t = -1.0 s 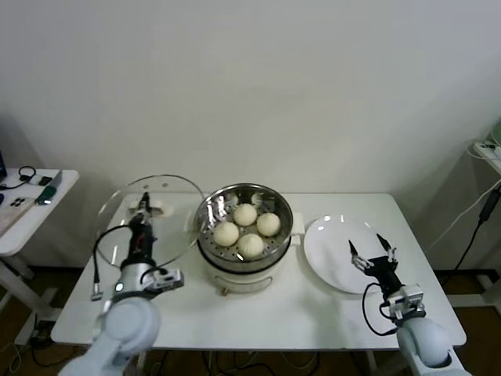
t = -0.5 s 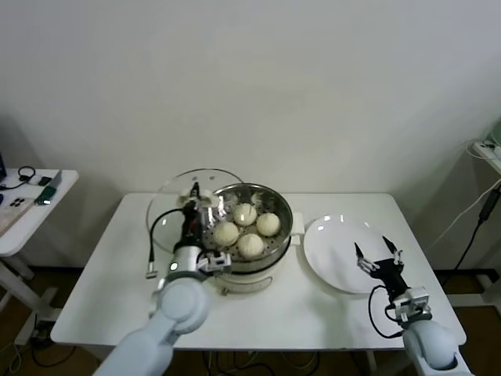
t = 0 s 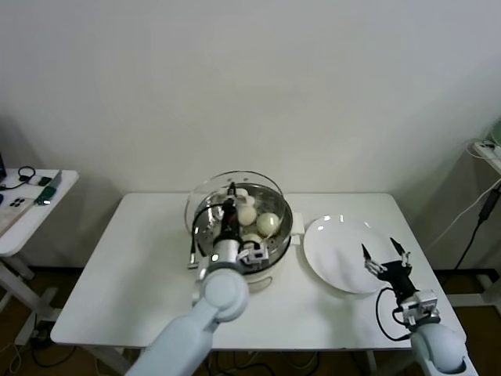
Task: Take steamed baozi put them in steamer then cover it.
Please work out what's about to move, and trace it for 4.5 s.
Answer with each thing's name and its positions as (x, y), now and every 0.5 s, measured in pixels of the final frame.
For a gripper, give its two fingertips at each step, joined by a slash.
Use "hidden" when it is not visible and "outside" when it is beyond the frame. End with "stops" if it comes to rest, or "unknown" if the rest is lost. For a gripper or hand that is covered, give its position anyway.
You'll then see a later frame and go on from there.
glass lid with cream handle: (235, 212) (241, 218) (244, 221) stops
robot's left gripper: (231, 181)/(231, 183) (243, 189)/(244, 192) (245, 192)/(245, 194) (246, 193)/(246, 195) (245, 193)/(245, 195) (243, 192)/(243, 197) (238, 185)/(242, 203) (214, 190)/(225, 213) (135, 204)/(163, 223) (113, 235)/(148, 241)
robot's right gripper: (388, 241)/(360, 247) (392, 243)/(363, 249) (393, 244)/(363, 250) (394, 244)/(365, 250) (394, 244)/(365, 250) (395, 243)/(366, 250) (398, 244)/(368, 249) stops

